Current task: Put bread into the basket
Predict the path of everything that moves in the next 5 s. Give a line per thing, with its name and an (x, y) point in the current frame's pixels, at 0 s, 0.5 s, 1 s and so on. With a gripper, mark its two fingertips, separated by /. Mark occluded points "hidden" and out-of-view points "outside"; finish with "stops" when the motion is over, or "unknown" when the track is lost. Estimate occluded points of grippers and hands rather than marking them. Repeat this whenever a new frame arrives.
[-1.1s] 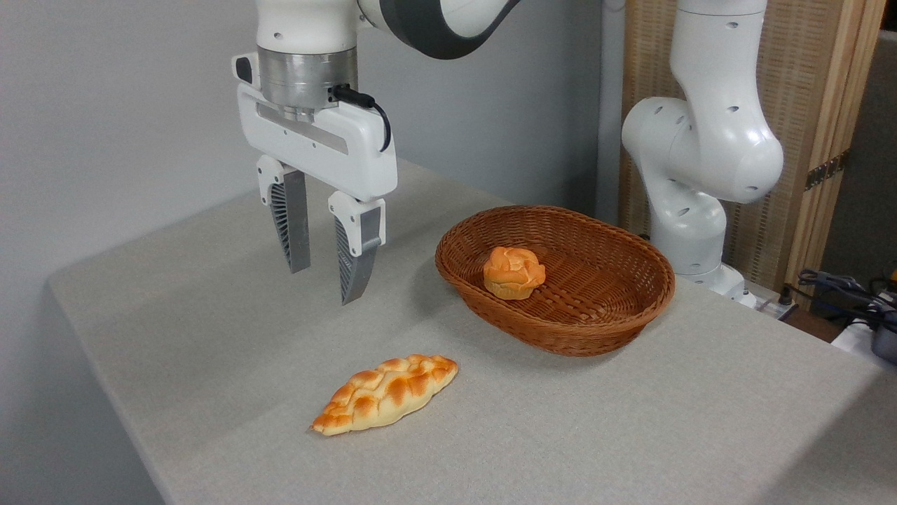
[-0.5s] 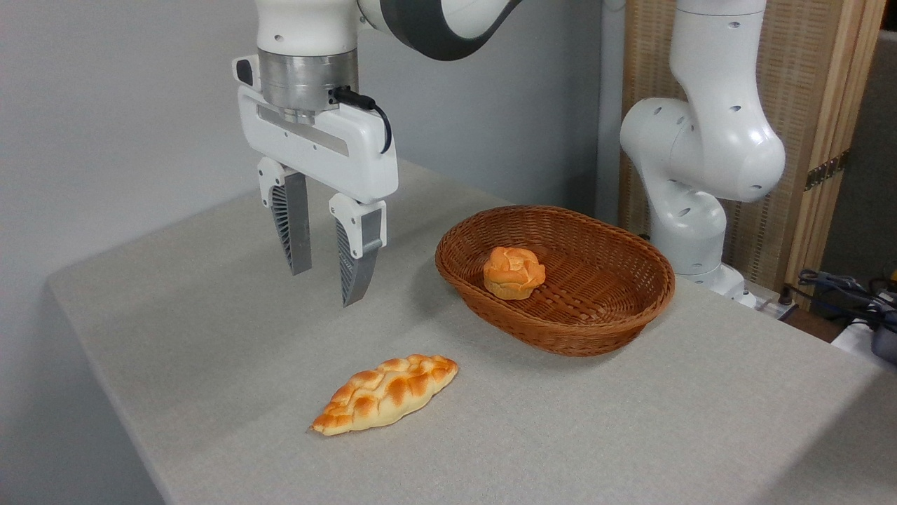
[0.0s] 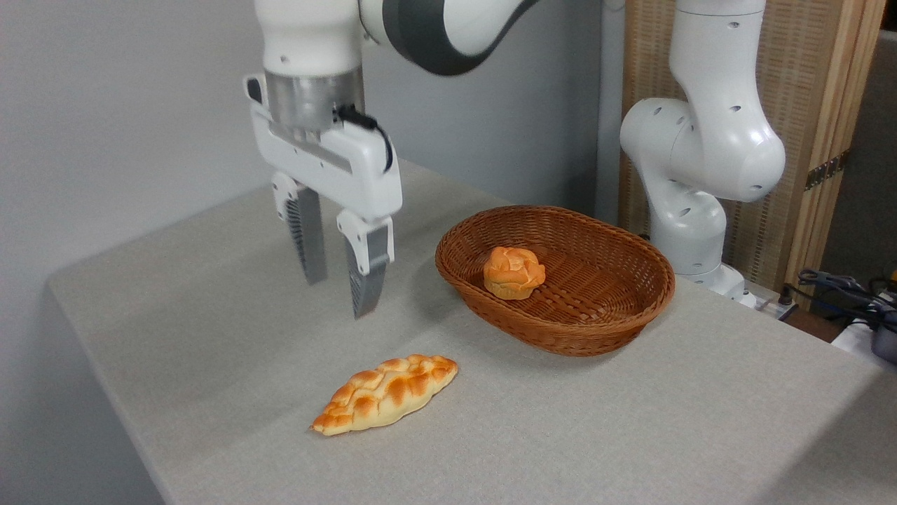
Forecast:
long golden braided bread: (385, 393) (385, 393) (385, 393) (385, 393) (385, 393) (383, 391) (372, 371) (384, 294) (475, 231) (529, 221) (532, 231)
white gripper with gray fingers: (317, 282)/(364, 314) (363, 334)/(398, 377) (376, 356)/(406, 402) (381, 364)/(408, 409) (384, 372)/(407, 411) (384, 376)/(400, 404) (369, 349)/(386, 375) (380, 272)/(398, 296) (467, 215)/(485, 234) (520, 212)/(538, 229) (523, 214)/(541, 244)

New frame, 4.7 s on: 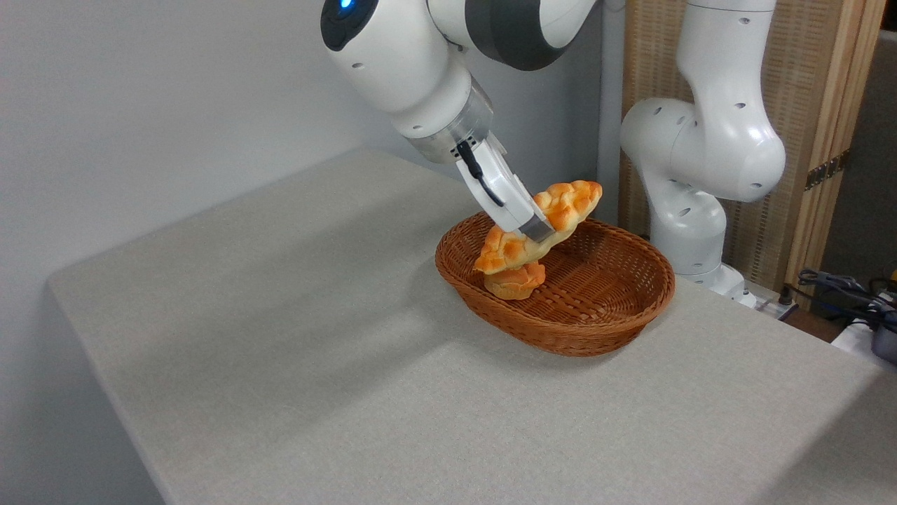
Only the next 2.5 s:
long golden braided bread: (538, 227) (528, 234) (538, 258) (548, 282) (552, 292) (552, 292)
white gripper with gray fingers: (530, 222)/(547, 238) (519, 209)/(537, 248) (465, 218)/(487, 258) (411, 227)/(437, 268) (342, 249)/(385, 284) (311, 267)/(360, 298)

